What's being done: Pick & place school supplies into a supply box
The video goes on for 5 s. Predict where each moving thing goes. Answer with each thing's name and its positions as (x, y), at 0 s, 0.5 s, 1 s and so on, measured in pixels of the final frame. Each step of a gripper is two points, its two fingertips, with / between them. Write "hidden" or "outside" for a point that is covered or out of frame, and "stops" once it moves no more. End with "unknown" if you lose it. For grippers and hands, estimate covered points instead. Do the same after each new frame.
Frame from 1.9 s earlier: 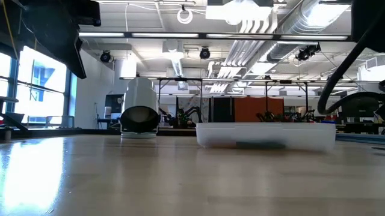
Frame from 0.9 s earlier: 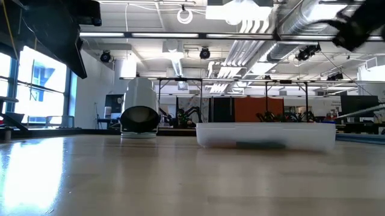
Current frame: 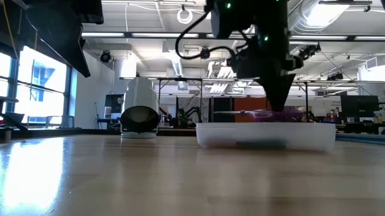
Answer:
purple-handled scissors: (262, 114) (277, 122) (290, 122) (259, 140) (254, 141) stops
translucent supply box with hinged lid: (266, 136) (266, 136) (266, 137) (251, 136) stops
robot's left gripper: (89, 75)/(86, 73) (89, 75)/(87, 73) (90, 75)/(88, 72) (90, 75)/(88, 72) (101, 69)/(103, 66) (121, 59)/(124, 50) (136, 90)/(138, 87) (176, 94)/(176, 93) (188, 115)/(188, 114) (194, 105)/(195, 103) (197, 110)/(197, 110)
robot's right gripper: (278, 110)/(278, 110) (283, 121)/(283, 121) (290, 121)/(290, 121) (278, 121)/(278, 119) (255, 111)/(256, 110) (262, 98)/(262, 98) (270, 67)/(270, 67) (278, 108)/(278, 108) (286, 127)/(286, 127) (283, 132)/(283, 132) (288, 139)/(288, 139)

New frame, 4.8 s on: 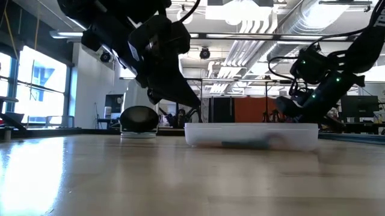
purple-handled scissors: (254, 141) (253, 141) (235, 141) (222, 141) (223, 141) (224, 142) (224, 142) (225, 141) (229, 141) stops
translucent supply box with hinged lid: (251, 136) (250, 136) (235, 127) (223, 120) (223, 117) (223, 115) (222, 128) (224, 128) (229, 129) stops
robot's left gripper: (198, 103)/(198, 103) (196, 122)/(196, 121) (193, 134)/(194, 134) (193, 135)/(194, 134) (193, 133)/(194, 133) (184, 100)/(184, 99) (177, 58)/(177, 57) (188, 110)/(189, 109) (192, 113)/(193, 111) (158, 41)/(158, 39) (95, 17)/(94, 12)
robot's right gripper: (288, 139)/(288, 139) (286, 139)/(286, 139) (274, 126)/(274, 126) (263, 111)/(263, 111) (261, 96)/(261, 96) (262, 97)/(262, 97) (264, 91)/(264, 91) (254, 83)/(254, 83) (251, 117)/(251, 117) (255, 40)/(255, 40) outside

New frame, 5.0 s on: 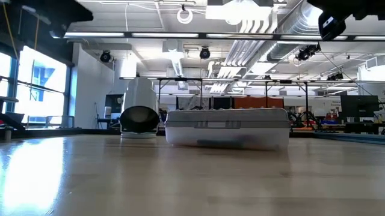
robot's left gripper: (95, 17)/(94, 12) (89, 26)/(86, 24) (96, 42)/(95, 40) (98, 51)/(96, 49) stops
robot's right gripper: outside (322, 2)/(322, 2) (325, 8)/(325, 8) (322, 15)/(322, 15) stops

